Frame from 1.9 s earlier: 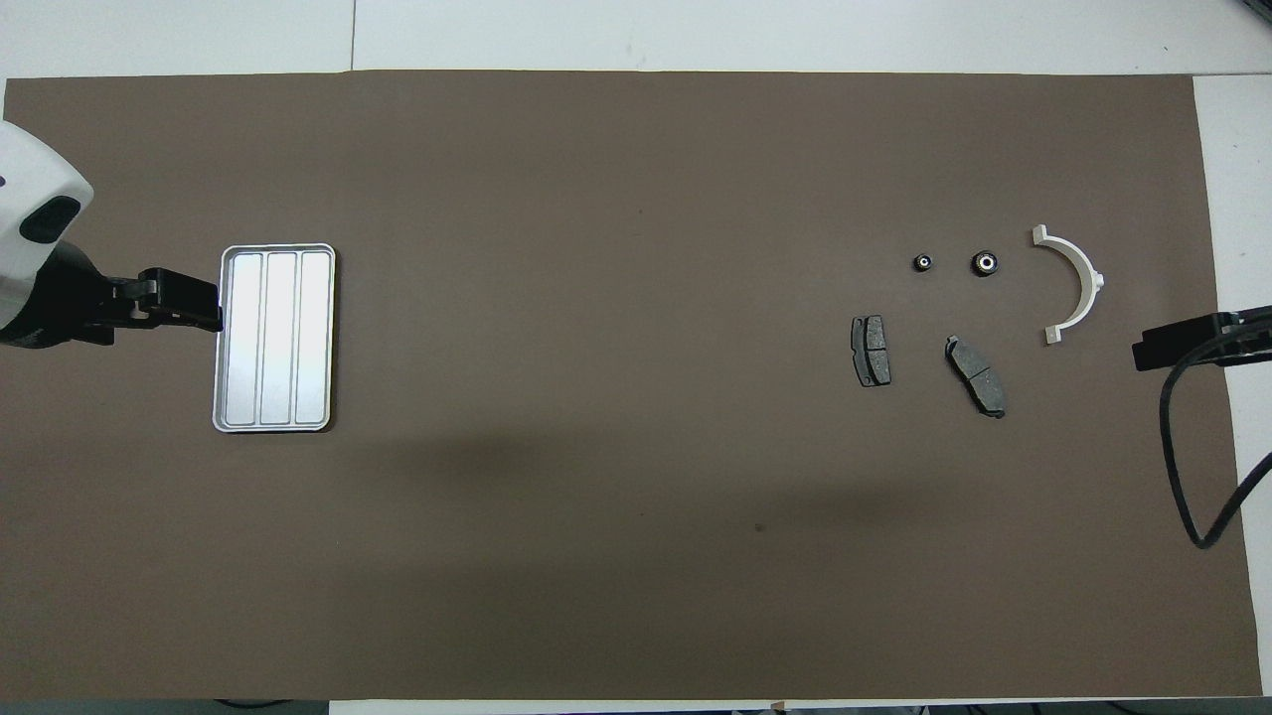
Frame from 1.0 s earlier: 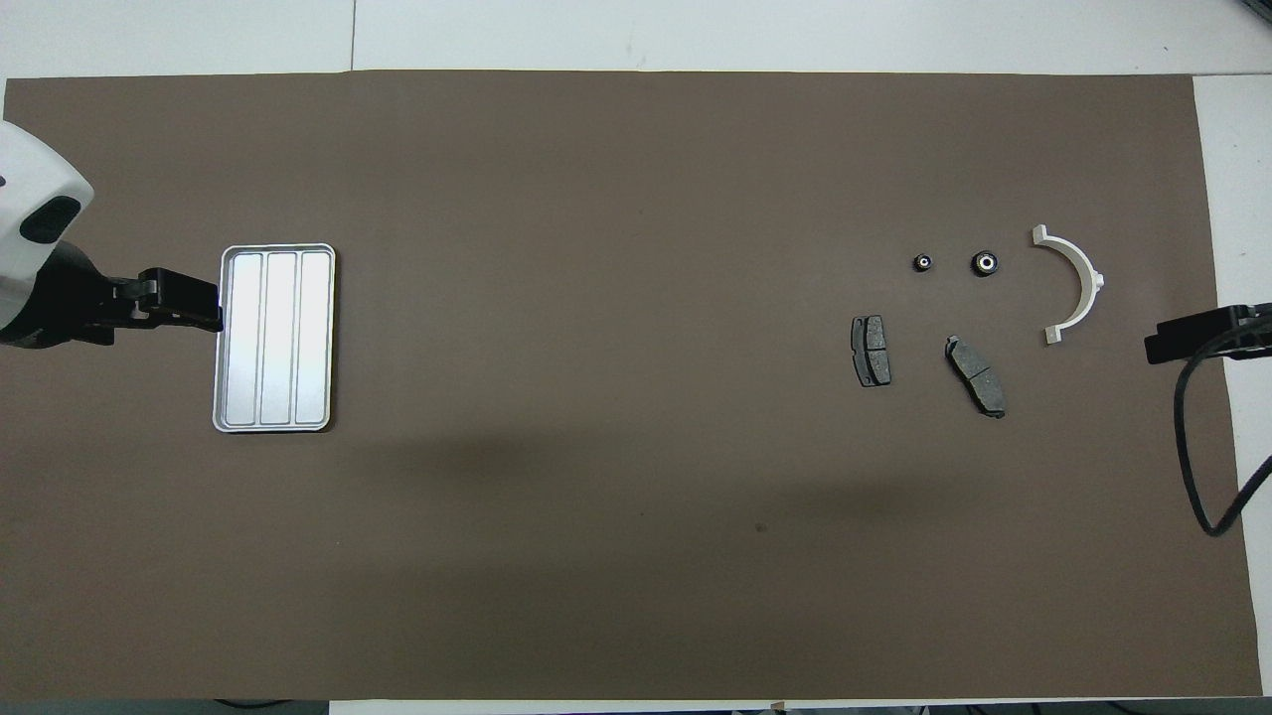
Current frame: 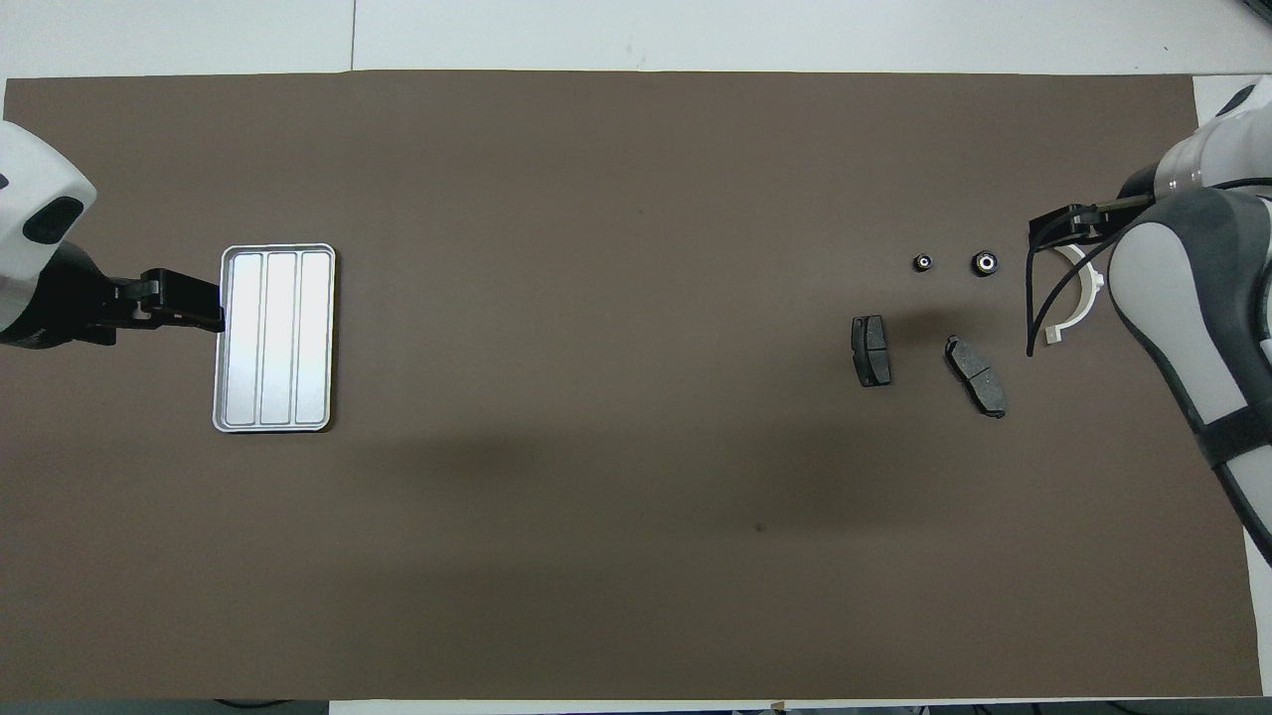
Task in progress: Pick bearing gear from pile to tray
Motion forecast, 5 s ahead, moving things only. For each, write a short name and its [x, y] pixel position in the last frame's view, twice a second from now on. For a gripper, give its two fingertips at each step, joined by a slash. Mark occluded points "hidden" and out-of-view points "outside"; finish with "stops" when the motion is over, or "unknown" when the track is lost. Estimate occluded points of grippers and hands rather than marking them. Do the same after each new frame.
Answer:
robot's left gripper: [213, 318]/[109, 331] [213, 318]/[109, 331] [216, 323]/[113, 336] [224, 341]/[123, 354] [225, 350]/[124, 363] [223, 342]/[121, 355] [216, 334]/[113, 347] [218, 335]/[115, 347] [221, 335]/[118, 347] [255, 332]/[156, 347] [329, 316]/[238, 333]
robot's right gripper: [1121, 235]/[1038, 242] [1072, 235]/[996, 243] [1049, 236]/[978, 244] [1036, 244]/[968, 252] [1024, 258]/[958, 267] [1007, 265]/[965, 271] [1002, 242]/[976, 246] [835, 264]/[806, 263] [698, 333]/[669, 329] [679, 344]/[652, 339] [681, 346]/[656, 341]

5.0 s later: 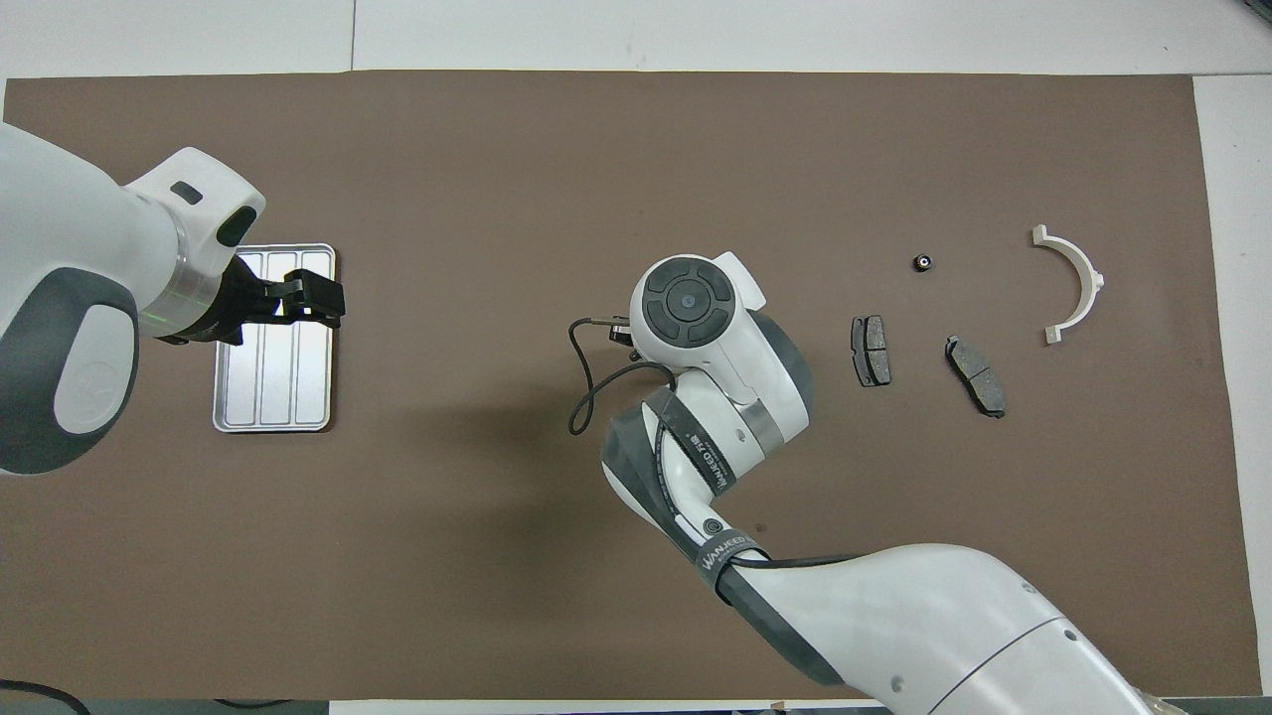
robot's left gripper: [330, 315]/[240, 332] [337, 311]/[249, 330] [389, 300]/[305, 325] [515, 281]/[439, 315] [663, 278]/[598, 311] [689, 308]/[628, 339] [698, 326]/[638, 356] [694, 329]/[638, 358] [676, 338]/[654, 349] [659, 339]/[637, 351] [541, 310]/[515, 322]
robot's right gripper: [682, 346]/[657, 342] [693, 349]/[656, 341] [760, 302]/[704, 290] [930, 240]/[871, 242] [948, 254]/[891, 262] [960, 260]/[906, 269] [946, 265]/[913, 270] [939, 260]/[923, 263] [951, 233]/[934, 236] [956, 218]/[938, 221] [924, 219]/[906, 221]

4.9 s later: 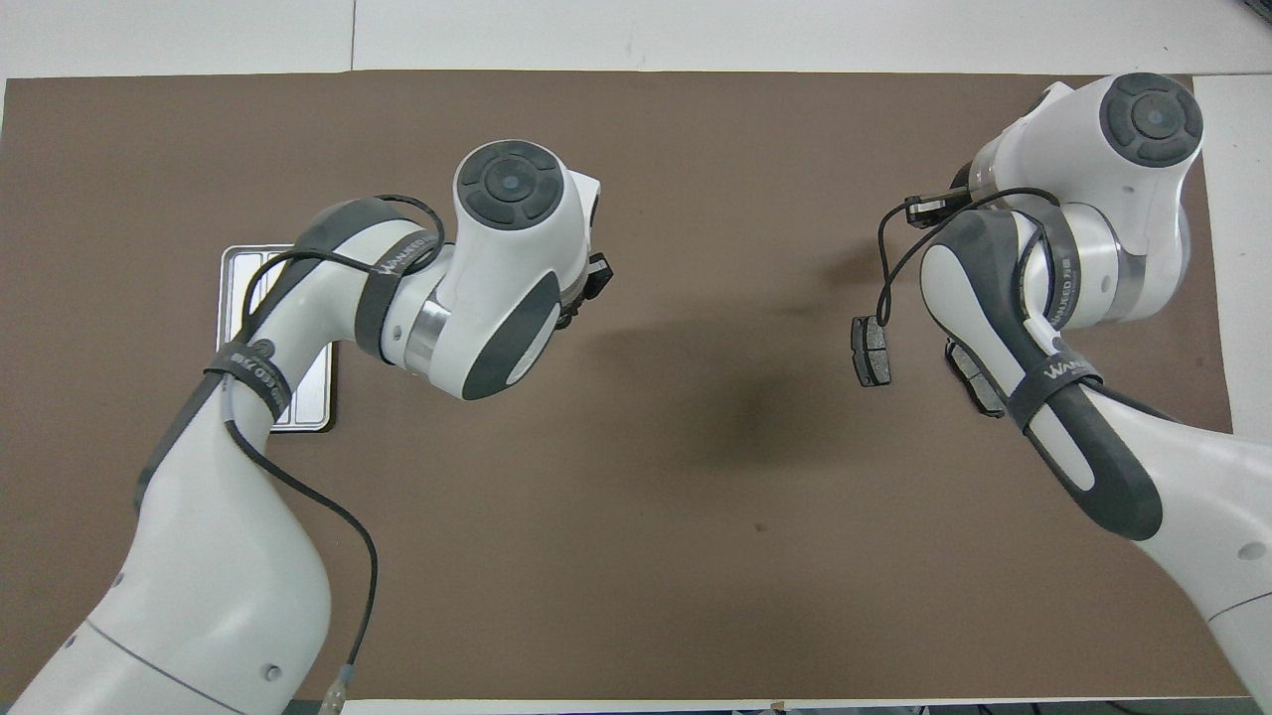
robot's left gripper: [569, 306]/[545, 319] [392, 333]/[364, 340] [296, 330]/[268, 334] [272, 341]/[245, 344] [279, 362]/[252, 366] [280, 365]/[254, 369] [288, 372]/[262, 376] [294, 377]/[266, 381] [300, 369]/[248, 376] [332, 325]/[273, 337] [490, 302]/[419, 326]
robot's right gripper: [944, 217]/[926, 220] [775, 270]/[757, 268] [674, 343]/[656, 338] [664, 346]/[648, 341] [659, 356]/[643, 352] [680, 357]/[626, 343] [799, 258]/[737, 252] [1008, 211]/[942, 226] [1114, 243]/[1035, 260] [1152, 292]/[1066, 302] [1199, 321]/[1089, 331]

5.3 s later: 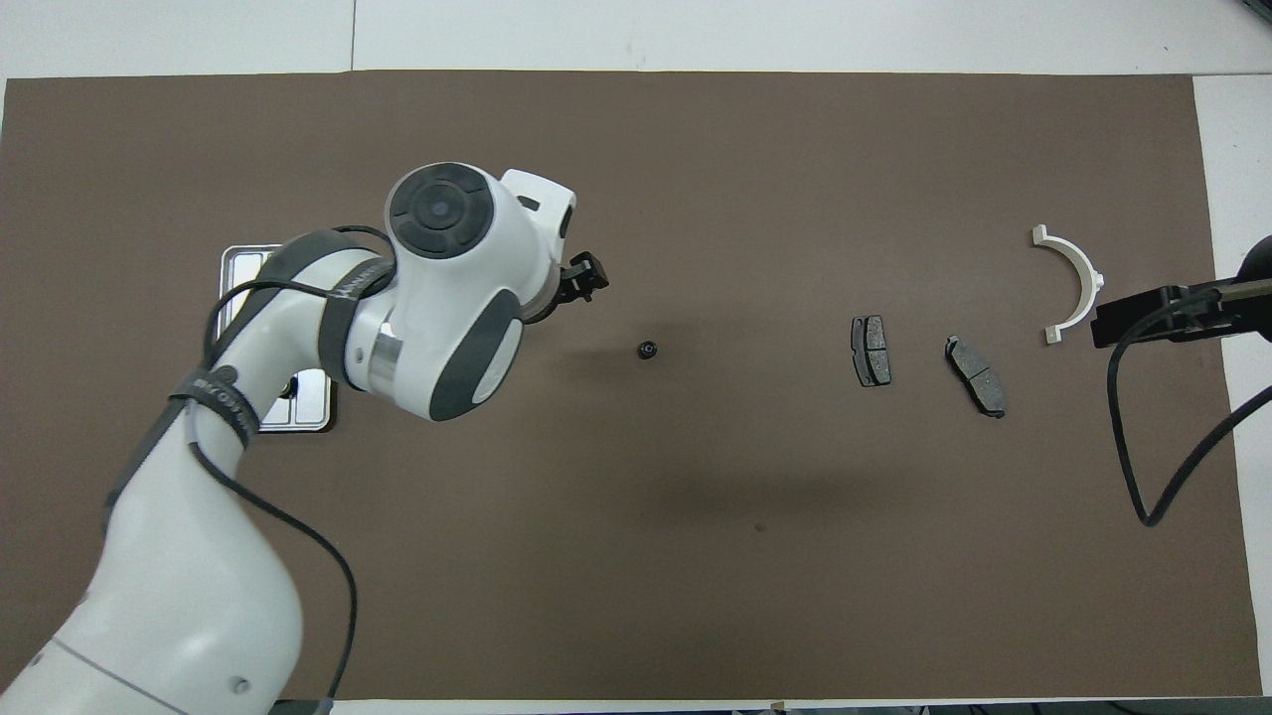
robot's left gripper: [593, 292]/[525, 322] [670, 314]/[607, 341] [674, 329]/[613, 356] [675, 332]/[625, 357] [669, 334]/[631, 354] [655, 339]/[640, 347] [534, 287]/[518, 295] [362, 266]/[344, 272] [252, 262]/[235, 267] [259, 280]/[242, 285] [266, 294]/[249, 299]
robot's right gripper: [1219, 324]/[1103, 334] [1219, 327]/[1104, 336] [1218, 327]/[1103, 337] [1218, 328]/[1103, 337] [1217, 328]/[1103, 338] [1213, 333]/[1099, 342] [1213, 335]/[1099, 344] [1213, 336]/[1099, 345] [1203, 342]/[1092, 351] stops

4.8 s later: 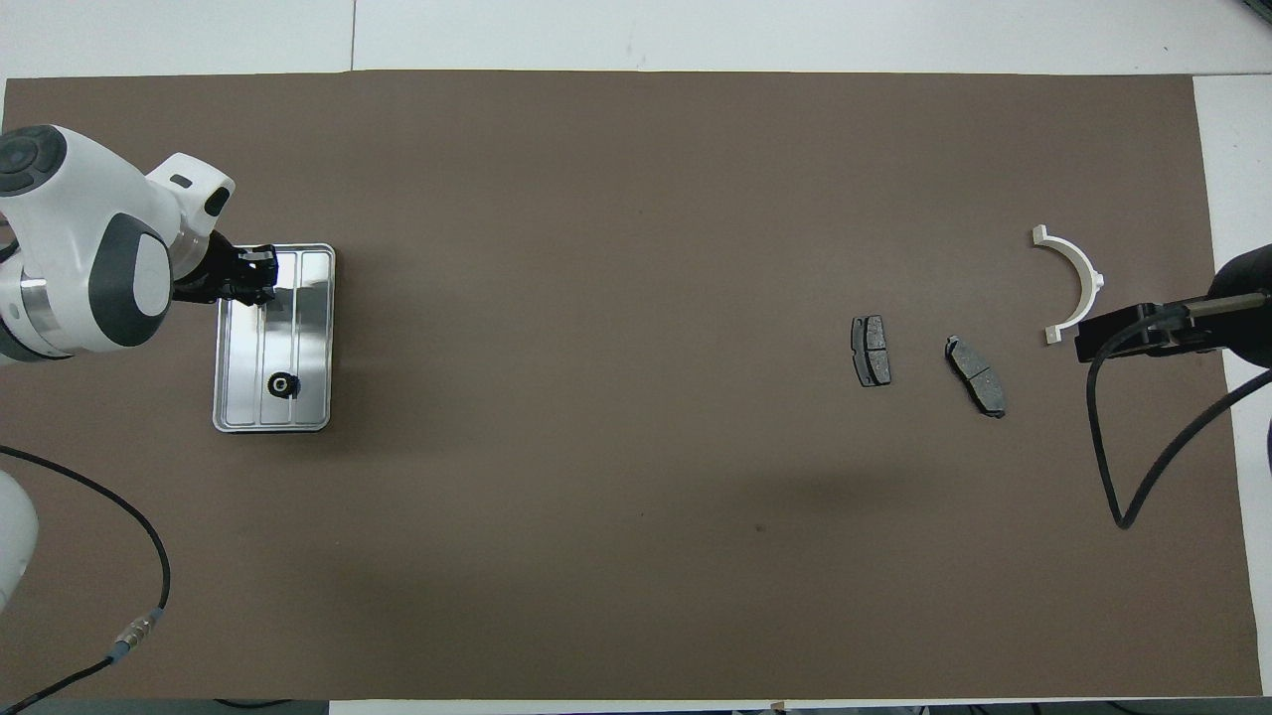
robot's left gripper: [266, 290]/[248, 295] [269, 300]/[252, 305] [277, 292]/[234, 304] [203, 261]/[140, 279] [156, 312]/[55, 339] [161, 335]/[58, 361] [163, 337]/[59, 362] [162, 337]/[59, 362] [162, 337]/[59, 362] [165, 337]/[61, 361] [190, 329]/[86, 346]

